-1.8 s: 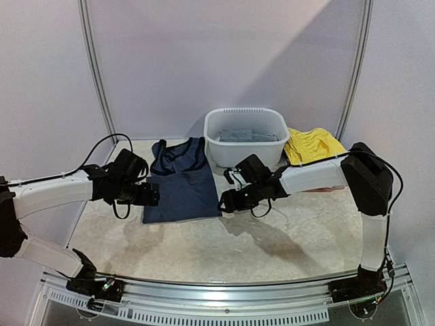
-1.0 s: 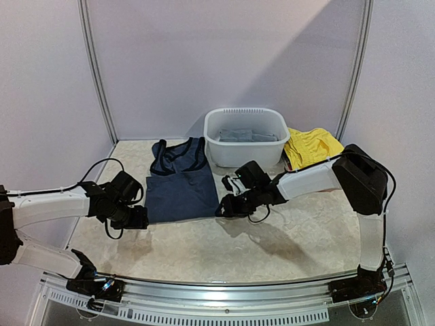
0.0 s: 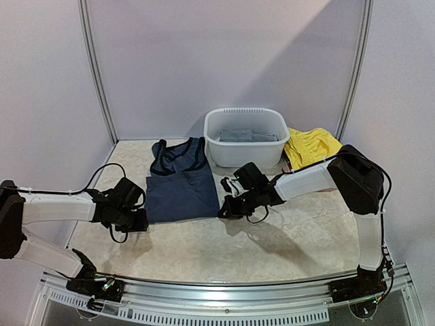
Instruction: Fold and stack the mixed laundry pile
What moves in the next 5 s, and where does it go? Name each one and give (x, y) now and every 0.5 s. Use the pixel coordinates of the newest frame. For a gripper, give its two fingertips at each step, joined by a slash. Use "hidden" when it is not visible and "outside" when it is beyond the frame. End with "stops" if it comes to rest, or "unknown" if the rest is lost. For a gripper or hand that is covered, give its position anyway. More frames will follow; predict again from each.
navy tank top: (181, 185) (181, 185) (182, 183) (184, 187) (184, 194) (185, 204) (187, 204) (189, 202) (191, 198) (193, 190) (194, 186)
robot's left gripper: (137, 226)/(148, 225) (140, 223)/(147, 223) (149, 218)/(149, 218) (148, 221)/(148, 221) (145, 227)/(145, 227) (139, 235)/(139, 235) (136, 229)/(136, 229) (137, 205)/(137, 205) (138, 186)/(138, 186) (147, 171)/(147, 171) (152, 165)/(152, 165)
robot's right gripper: (220, 216)/(220, 216) (219, 215)/(219, 215) (219, 215)/(219, 215) (223, 217)/(223, 217) (225, 221)/(226, 221) (228, 227)/(228, 227) (237, 224)/(237, 224) (236, 186)/(236, 186) (232, 166)/(233, 166) (231, 155)/(231, 155) (228, 151)/(229, 151)

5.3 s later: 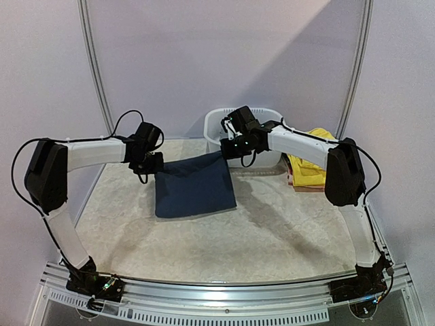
navy tank top: (194, 186) (192, 189) (192, 190) (193, 191) (198, 196) (201, 203) (202, 213) (203, 214) (200, 208) stops
robot's left gripper: (154, 168)/(154, 168) (149, 164)/(164, 162) (153, 165)/(165, 164) (173, 184)/(182, 184) (176, 198)/(184, 199) (178, 214)/(185, 216) (177, 197)/(185, 199) (176, 191)/(182, 193) (174, 187)/(180, 187) (170, 173)/(189, 179) (196, 178)/(214, 197)
robot's right gripper: (225, 153)/(226, 152) (215, 154)/(228, 152) (218, 165)/(228, 163) (210, 185)/(214, 184) (216, 202)/(219, 201) (225, 219)/(228, 219) (223, 207)/(227, 206) (225, 193)/(228, 193) (229, 190)/(231, 190) (233, 185)/(242, 186) (254, 184)/(272, 185)

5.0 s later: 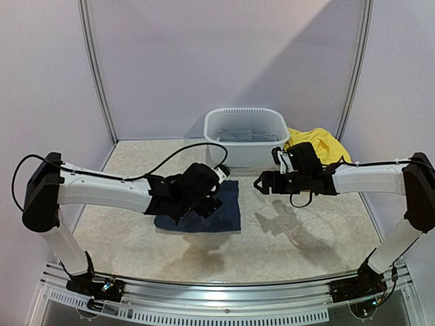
navy tank top: (200, 207) (200, 207) (200, 207) (200, 207) (202, 208) (205, 208) (206, 209) (209, 210) (214, 212) (233, 212) (262, 204)
robot's left gripper: (198, 180)/(216, 200) (229, 215)/(234, 237) (233, 218)/(236, 237) (235, 222)/(235, 222) (233, 213)/(233, 213) (233, 214)/(233, 214) (234, 212)/(234, 212) (236, 211)/(239, 216) (226, 200)/(241, 229) (203, 206)/(220, 232) (194, 203)/(214, 225)
robot's right gripper: (254, 184)/(274, 185) (261, 191)/(282, 194) (265, 195)/(286, 199) (264, 196)/(285, 201) (247, 198)/(263, 208) (230, 198)/(244, 211) (221, 198)/(232, 213) (223, 203)/(229, 212) (229, 210)/(230, 212) (252, 210)/(253, 210) (279, 190)/(281, 190)

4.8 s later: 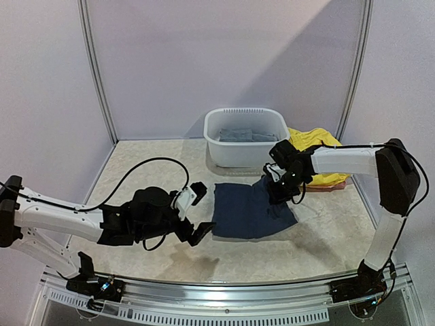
navy tank top: (253, 210) (280, 192) (299, 169) (306, 144) (307, 125) (300, 122) (311, 140) (318, 144) stops
robot's left gripper: (195, 201)/(215, 224) (193, 203)/(213, 224) (194, 204)/(214, 225) (196, 204)/(215, 226) (197, 205)/(216, 227) (198, 206)/(216, 227) (198, 206)/(216, 228) (199, 208)/(216, 229) (198, 208)/(216, 230) (187, 174)/(212, 189) (186, 132)/(208, 136)
robot's right gripper: (272, 201)/(273, 201) (294, 174)/(296, 173) (310, 149)/(311, 148) (317, 124)/(319, 123) (318, 102)/(320, 101) (315, 99)/(317, 99) (327, 131)/(328, 132) (337, 141)/(338, 142) (336, 143)/(348, 149) (335, 136)/(355, 144) (312, 132)/(334, 139)

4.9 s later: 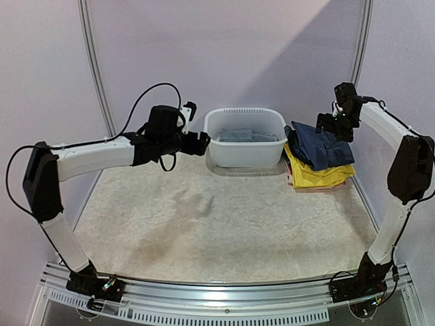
robot's left gripper: (185, 134)/(209, 140) (191, 128)/(208, 130) (204, 134)/(212, 135) (205, 132)/(208, 132) (206, 131)/(206, 131) (197, 140)/(197, 140) (193, 137)/(193, 137) (193, 139)/(194, 139) (192, 134)/(194, 134) (190, 138)/(192, 138) (190, 141)/(192, 141)
robot's right gripper: (317, 131)/(339, 138) (301, 131)/(324, 135) (290, 129)/(311, 131) (286, 133)/(303, 133) (294, 133)/(298, 133) (299, 131)/(300, 131) (296, 132)/(297, 133) (285, 131)/(297, 133) (284, 114)/(300, 118) (297, 139)/(308, 141) (295, 148)/(297, 148)

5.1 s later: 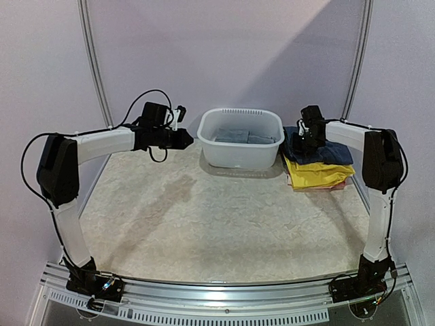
robot's left gripper: (191, 141)/(193, 141) (200, 139)/(203, 139) (244, 136)/(248, 137) (284, 159)/(292, 161) (292, 157)/(301, 158) (292, 157)/(300, 158) (286, 175)/(292, 176) (282, 171)/(288, 172) (260, 175)/(267, 177) (248, 183)/(254, 185) (239, 171)/(252, 174)
robot's right gripper: (292, 150)/(293, 150) (286, 149)/(292, 151) (306, 129)/(322, 136) (337, 159)/(353, 168) (345, 156)/(355, 165) (349, 159)/(349, 159) (356, 156)/(360, 159) (347, 139)/(360, 147) (315, 150)/(320, 152) (296, 156)/(301, 158) (305, 143)/(318, 148)

